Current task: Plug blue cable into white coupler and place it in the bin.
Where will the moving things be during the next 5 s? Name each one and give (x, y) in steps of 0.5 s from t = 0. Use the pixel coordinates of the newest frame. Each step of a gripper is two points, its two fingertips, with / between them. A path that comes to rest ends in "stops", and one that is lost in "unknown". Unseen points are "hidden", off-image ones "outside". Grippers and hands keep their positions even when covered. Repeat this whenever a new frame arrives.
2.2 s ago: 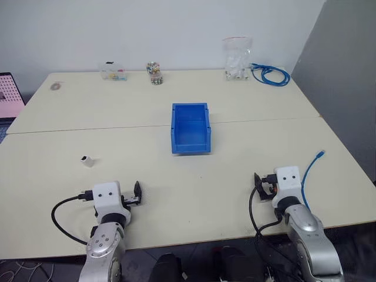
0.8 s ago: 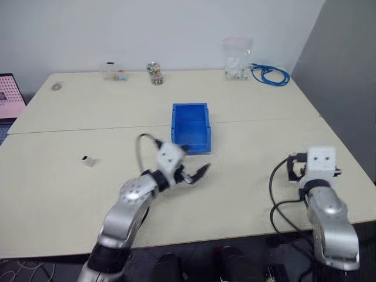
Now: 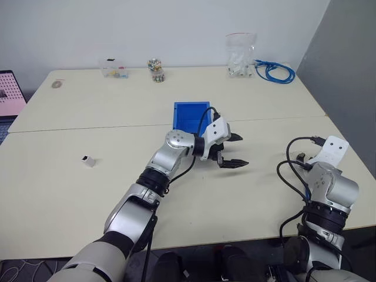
short blue network cable: (305, 177) (306, 178) (308, 178) (267, 178) (208, 182) (196, 189) (196, 189) (196, 189) (194, 189) (220, 160) (246, 138)
white coupler: (88, 162) (88, 162) (85, 163) (80, 166) (84, 161) (86, 160) hidden hidden hidden hidden hidden
left gripper: (243, 139)/(249, 163) (243, 139)/(248, 163) (239, 140)/(245, 163) (195, 175)/(206, 198) (143, 212)/(168, 227) (137, 208)/(160, 220) (154, 177)/(158, 198) (162, 176)/(160, 196) (158, 185)/(157, 196) (182, 175)/(183, 179) (211, 165)/(213, 168)
right gripper: (301, 154)/(330, 162) (309, 160)/(324, 166) (309, 162)/(314, 164) (256, 167)/(259, 165) (197, 184)/(197, 177) (195, 197)/(197, 181) (218, 206)/(227, 182) (224, 204)/(237, 180) (226, 203)/(239, 180) (225, 199)/(235, 181) (220, 188)/(226, 179)

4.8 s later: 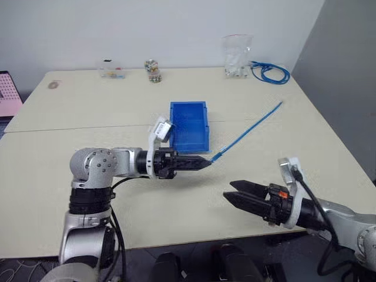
short blue network cable: (247, 132) (246, 148) (246, 151) (249, 147) (254, 139) (242, 129) (242, 125) (248, 122) (254, 122) (257, 122) (270, 118)
white coupler: hidden (89, 158) (89, 158) (89, 158) (89, 158) (96, 155) hidden hidden hidden hidden (194, 162)
left gripper: (209, 161)/(211, 163) (213, 172)/(215, 174) (215, 174)/(217, 176) (202, 178)/(209, 185) (180, 186)/(194, 202) (86, 176)/(118, 169) (86, 163)/(112, 154) (93, 160)/(116, 145) (92, 157)/(102, 152) (92, 153)/(101, 149) (191, 159)/(196, 167)
right gripper: (223, 194)/(230, 183) (214, 179)/(220, 172) (215, 170)/(219, 167) (220, 164)/(222, 162) (226, 156)/(227, 154) (215, 147)/(217, 145) (215, 144)/(217, 142) (220, 141)/(222, 139) (224, 140)/(226, 138) (224, 140)/(227, 138) (235, 143)/(237, 141)

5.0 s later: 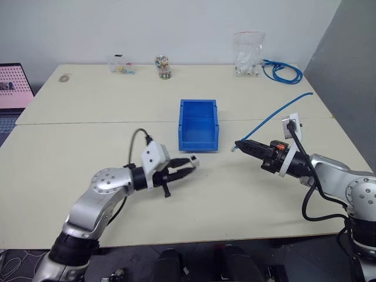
short blue network cable: (270, 118) (253, 124) (237, 131) (224, 140) (221, 144) (219, 147) (217, 147) (213, 149) (213, 153) (208, 149) (205, 128)
white coupler: (194, 162) (199, 174) (204, 187) (203, 192) (203, 194) (204, 196) (203, 197) (203, 197) (203, 200) (200, 195) (193, 170)
left gripper: (191, 159)/(196, 167) (196, 172)/(200, 181) (202, 185)/(204, 194) (201, 190)/(203, 199) (200, 191)/(203, 201) (201, 193)/(203, 202) (200, 193)/(203, 202) (200, 194)/(202, 203) (200, 196)/(202, 205) (194, 192)/(199, 201) (175, 173)/(189, 180)
right gripper: (235, 143)/(237, 141) (222, 159)/(225, 156) (210, 175)/(212, 170) (202, 186)/(204, 181) (201, 190)/(203, 184) (200, 192)/(201, 187) (200, 191)/(201, 185) (199, 193)/(200, 187) (200, 198)/(200, 192) (196, 190)/(197, 185) (194, 157)/(194, 153)

